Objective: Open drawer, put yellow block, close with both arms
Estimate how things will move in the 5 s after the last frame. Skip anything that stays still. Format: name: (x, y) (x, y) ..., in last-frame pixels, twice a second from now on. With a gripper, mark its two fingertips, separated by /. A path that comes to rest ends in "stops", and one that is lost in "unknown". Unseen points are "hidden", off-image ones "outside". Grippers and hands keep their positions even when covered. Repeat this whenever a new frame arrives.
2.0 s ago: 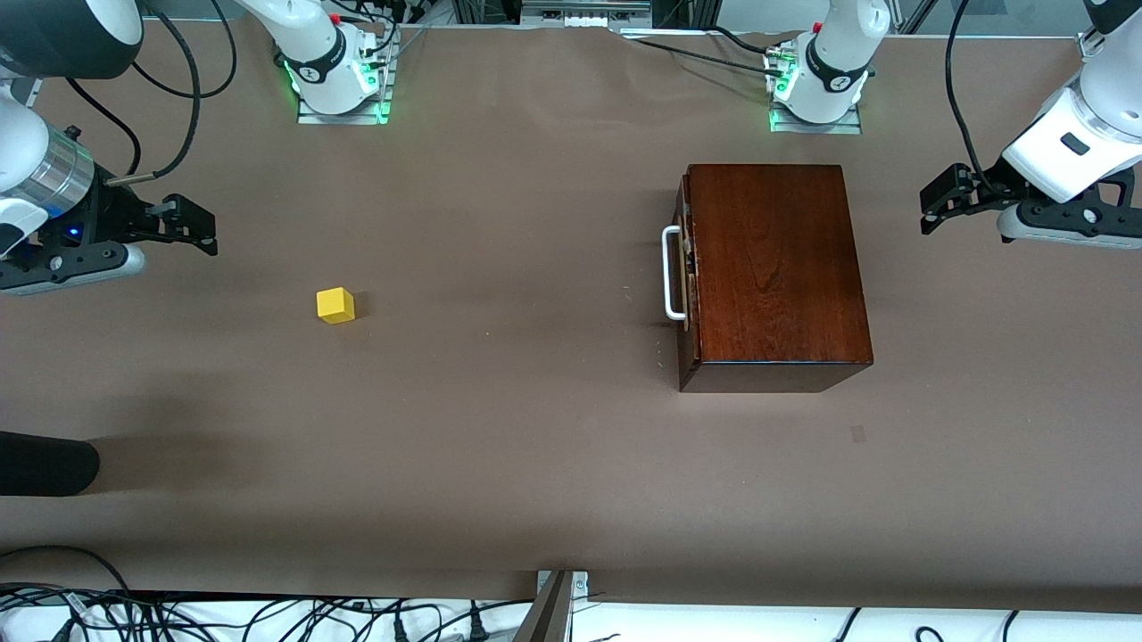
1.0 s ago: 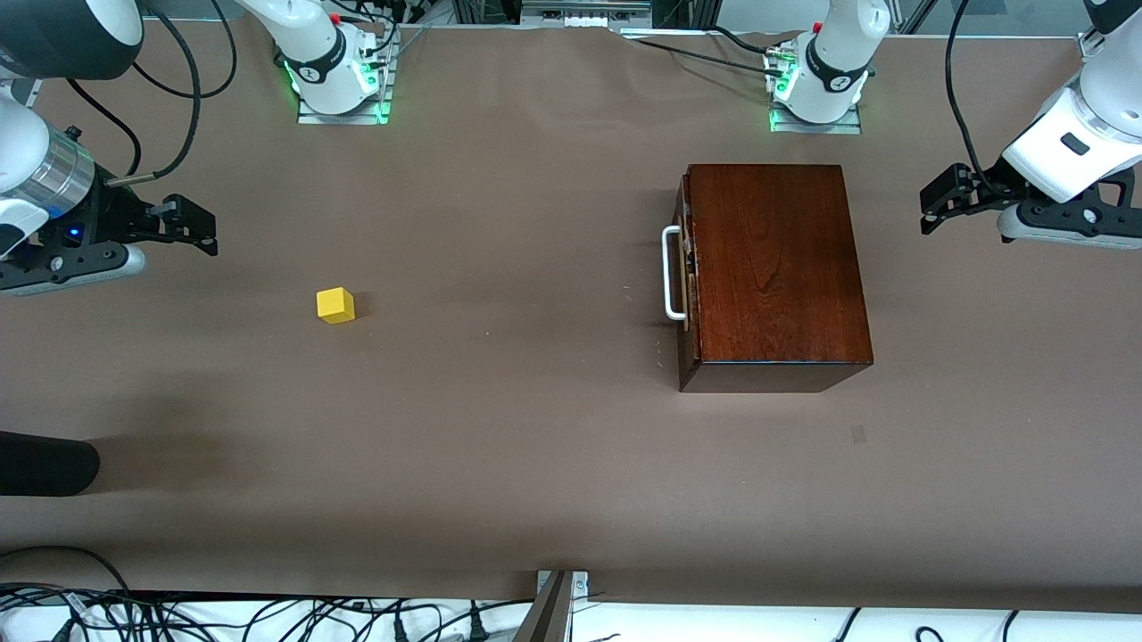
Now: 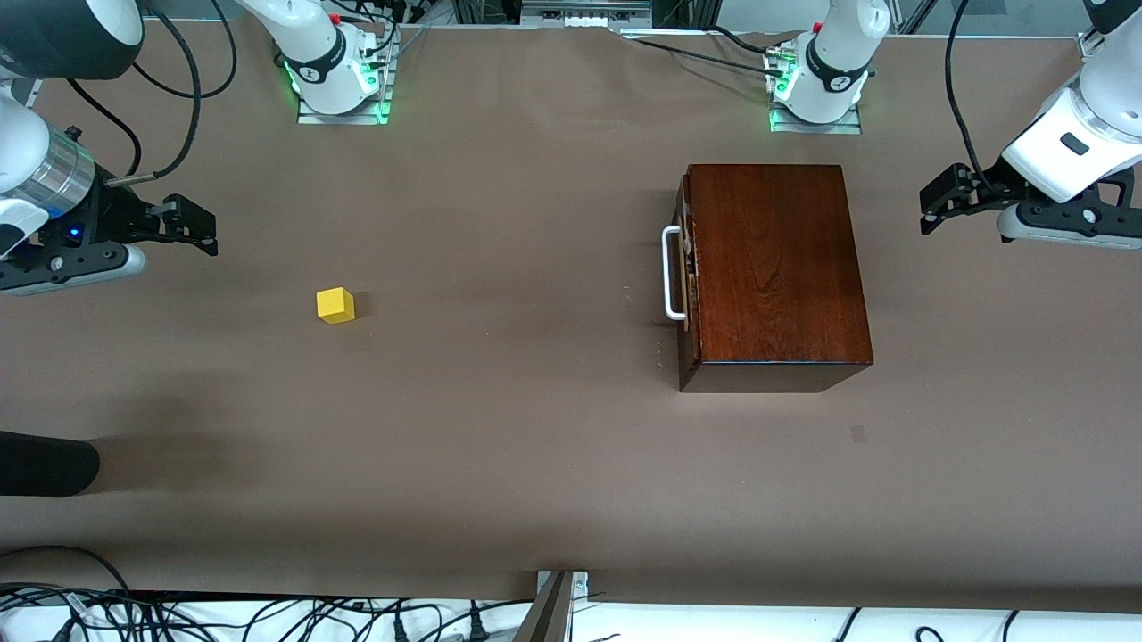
wooden drawer with white handle: (757, 275) (757, 275) (757, 275) (757, 275) (757, 275) (757, 275) (757, 275) (757, 275) (755, 275) (740, 275) (701, 275)
robot's left gripper: (927, 226)/(1002, 234) (927, 226)/(1002, 234) (922, 224)/(997, 233) (863, 206)/(933, 220) (721, 233)/(783, 242) (636, 253)/(692, 259) (626, 260)/(679, 265) (628, 266)/(679, 271) (620, 270)/(668, 271) (601, 272)/(650, 273) (560, 274)/(609, 276)

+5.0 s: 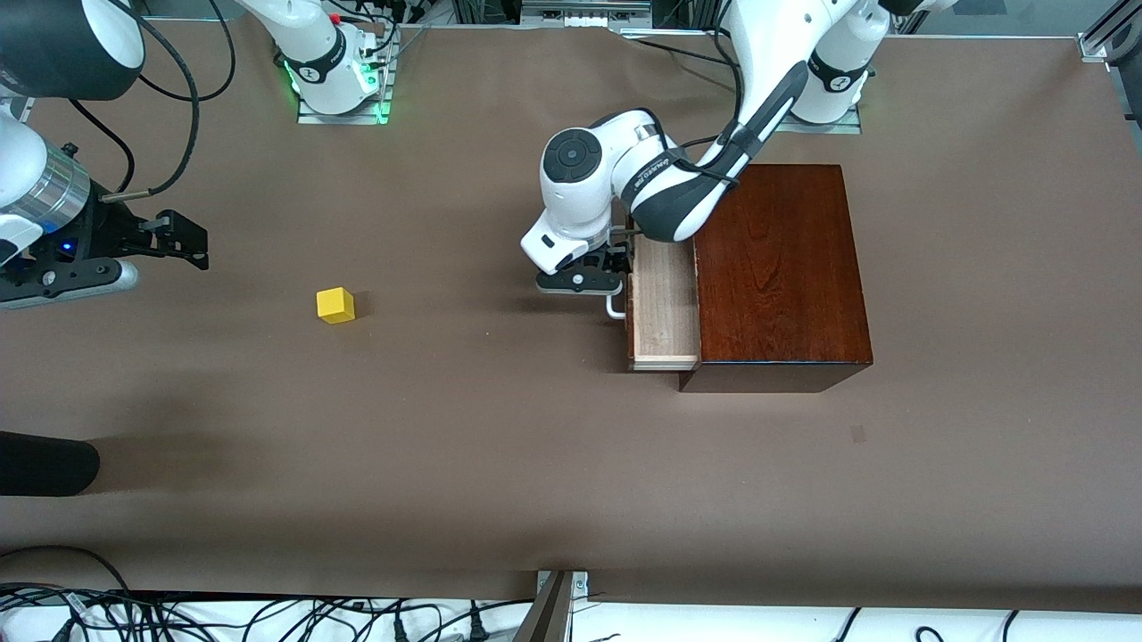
yellow block: (336, 305) (336, 305) (336, 305) (336, 305) (336, 305) (336, 305) (337, 309) (336, 309) (350, 314) (406, 283) (508, 237)
robot's left gripper: (560, 274)/(609, 276) (555, 278)/(606, 279) (590, 246)/(646, 243) (716, 244)/(785, 239) (847, 215)/(922, 216) (921, 193)/(992, 198) (939, 195)/(1010, 199) stops
robot's right gripper: (128, 278)/(201, 266) (128, 278)/(201, 266) (140, 274)/(210, 261) (191, 281)/(254, 267) (260, 310)/(313, 299) (291, 309)/(339, 300) (306, 314)/(351, 305) (319, 314)/(345, 309) (337, 318)/(364, 310) (370, 289)/(401, 275) (504, 236)/(530, 214)

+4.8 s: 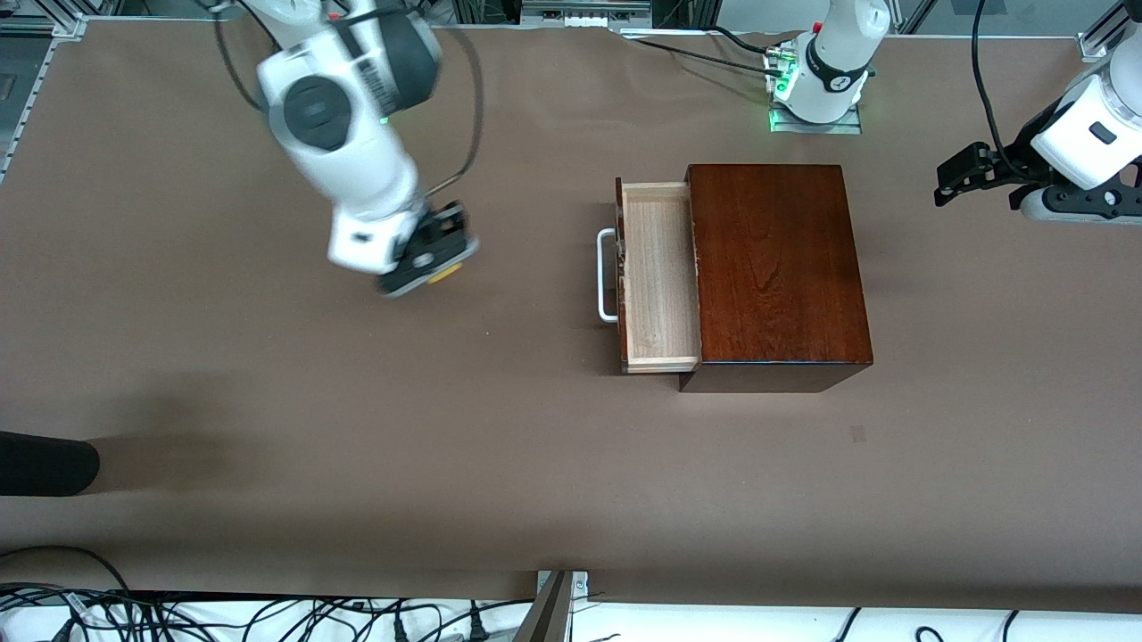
yellow block: (443, 264) (596, 202) (649, 200) (653, 217) (651, 227) (648, 235) (645, 243) stops
robot's left gripper: (940, 197)/(1011, 200) (943, 197)/(1014, 200) (942, 199)/(1013, 203) (939, 198)/(1011, 202) (937, 198)/(1009, 202) (934, 207)/(1006, 211) (933, 220)/(1003, 224) (935, 219)/(1006, 223) (927, 208)/(999, 214) (842, 179)/(909, 202) (706, 173)/(757, 214)
robot's right gripper: (426, 269)/(456, 251) (585, 212)/(606, 187) (646, 212)/(656, 188) (653, 232)/(658, 207) (650, 246)/(652, 222) (649, 255)/(648, 230) (650, 266)/(649, 225) (644, 273)/(650, 228) (550, 298)/(585, 250) (387, 326)/(448, 282) (215, 284)/(287, 254)

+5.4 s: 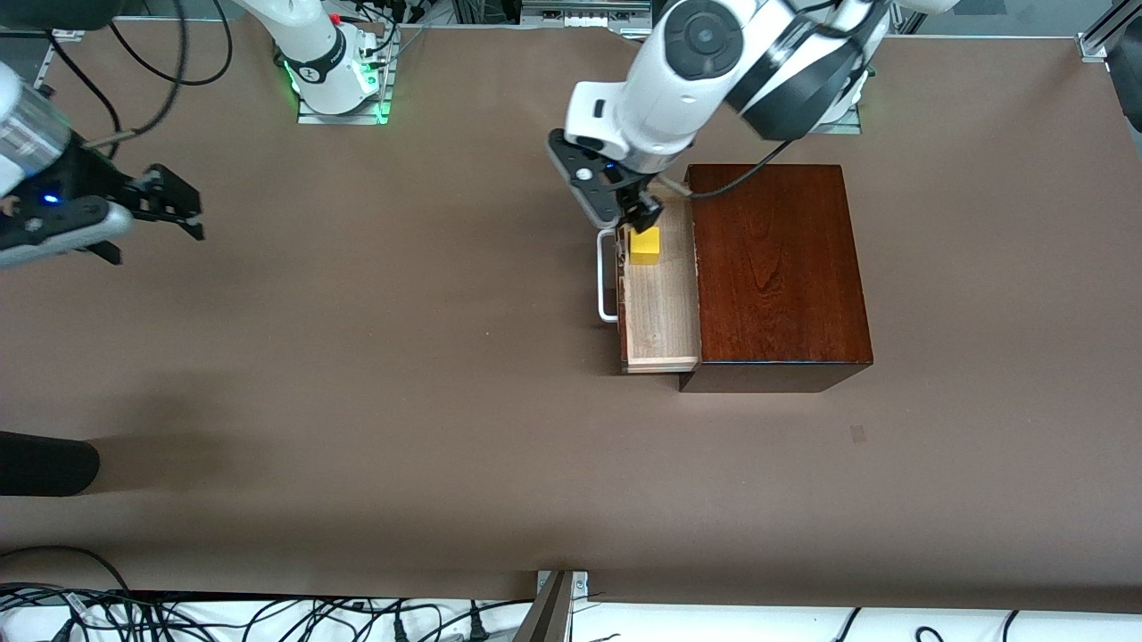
wooden drawer with white handle: (692, 275) (692, 275) (695, 275) (718, 275) (740, 275) (754, 275) stops
robot's left gripper: (589, 173)/(624, 223) (557, 208)/(566, 256) (577, 228)/(577, 274) (614, 232)/(613, 279) (644, 234)/(644, 282) (660, 240)/(660, 288) (665, 241)/(667, 290) (691, 247)/(715, 296) (834, 259)/(894, 298) (914, 234)/(987, 240) (926, 225)/(997, 229)
robot's right gripper: (121, 260)/(196, 238) (84, 232)/(160, 214) (98, 232)/(173, 216) (108, 235)/(182, 218) (109, 239)/(183, 222) stops

